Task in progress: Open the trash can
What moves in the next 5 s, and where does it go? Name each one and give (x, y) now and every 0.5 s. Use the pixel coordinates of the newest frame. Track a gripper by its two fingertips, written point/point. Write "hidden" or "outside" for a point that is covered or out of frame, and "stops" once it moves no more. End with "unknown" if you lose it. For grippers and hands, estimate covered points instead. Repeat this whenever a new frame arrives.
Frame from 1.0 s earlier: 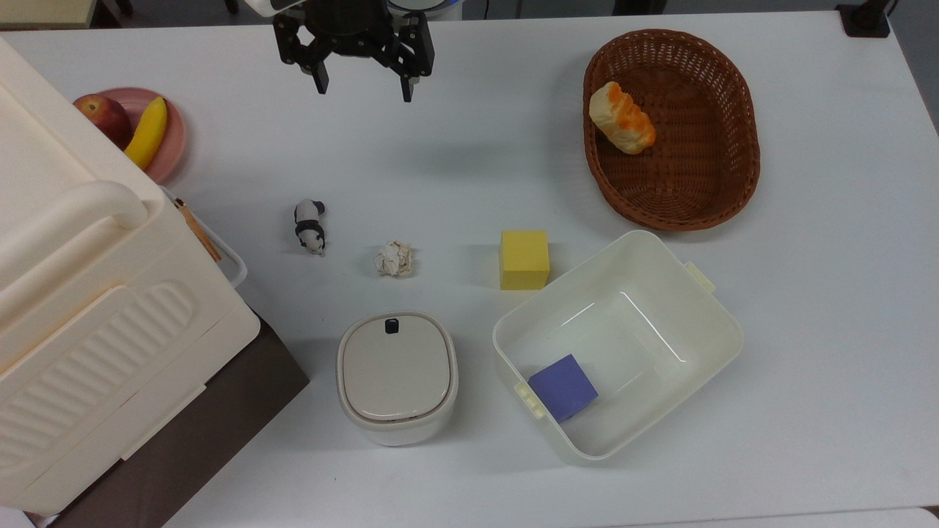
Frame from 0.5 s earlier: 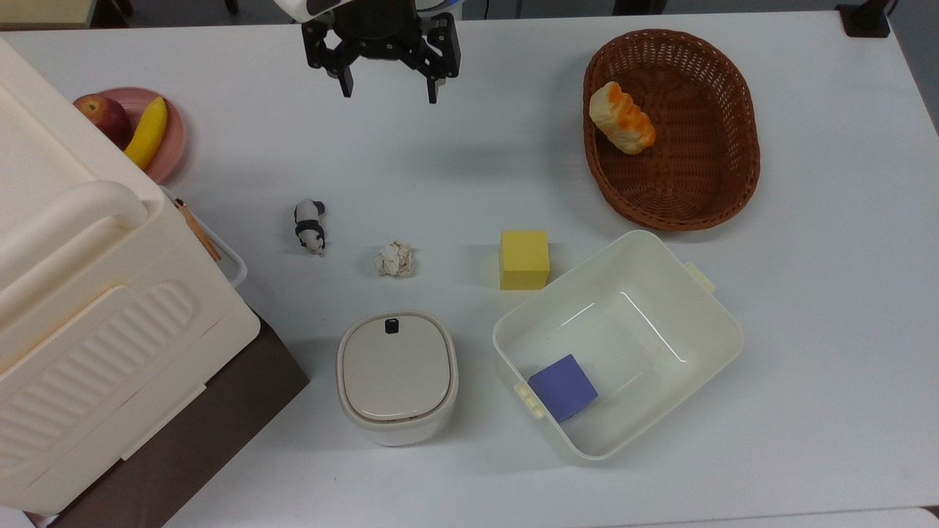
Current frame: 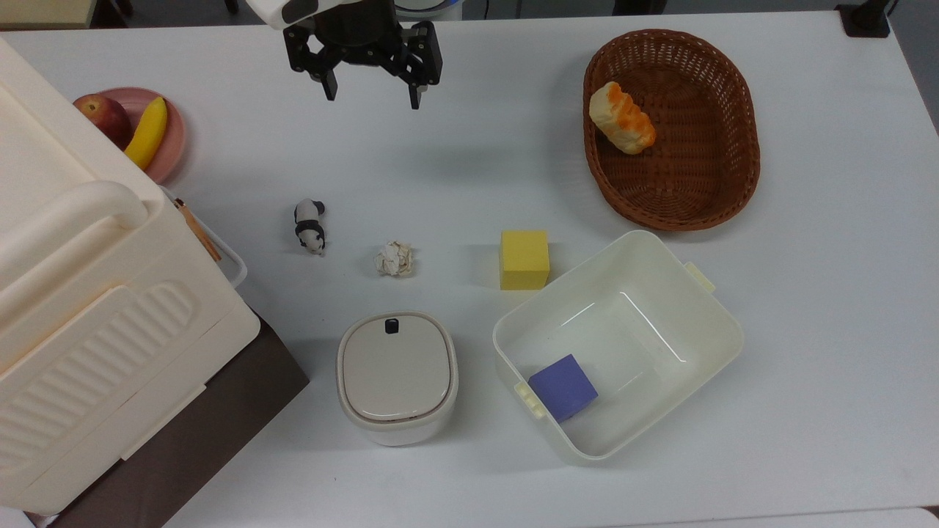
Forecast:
gripper: (336, 96)/(413, 103) (326, 104)/(403, 112) (317, 139)/(392, 148) (338, 183)/(408, 190) (353, 210)/(421, 215) (358, 230)/(424, 235) (369, 260)/(407, 262) (390, 304)/(404, 305) (402, 320)/(416, 320) (390, 337)/(404, 338) (379, 328)/(395, 329)

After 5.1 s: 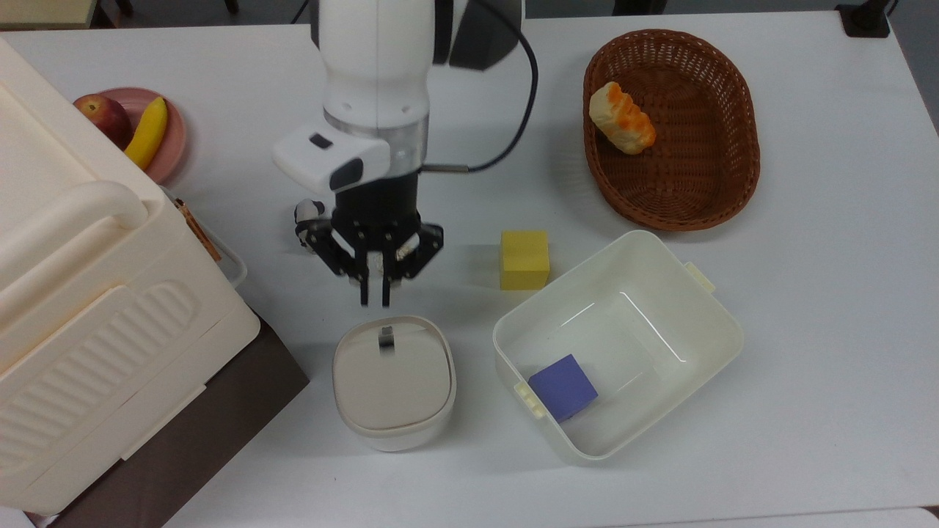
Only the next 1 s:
gripper: (368, 305)/(386, 306) (329, 188)/(402, 195) (311, 145)/(389, 154)

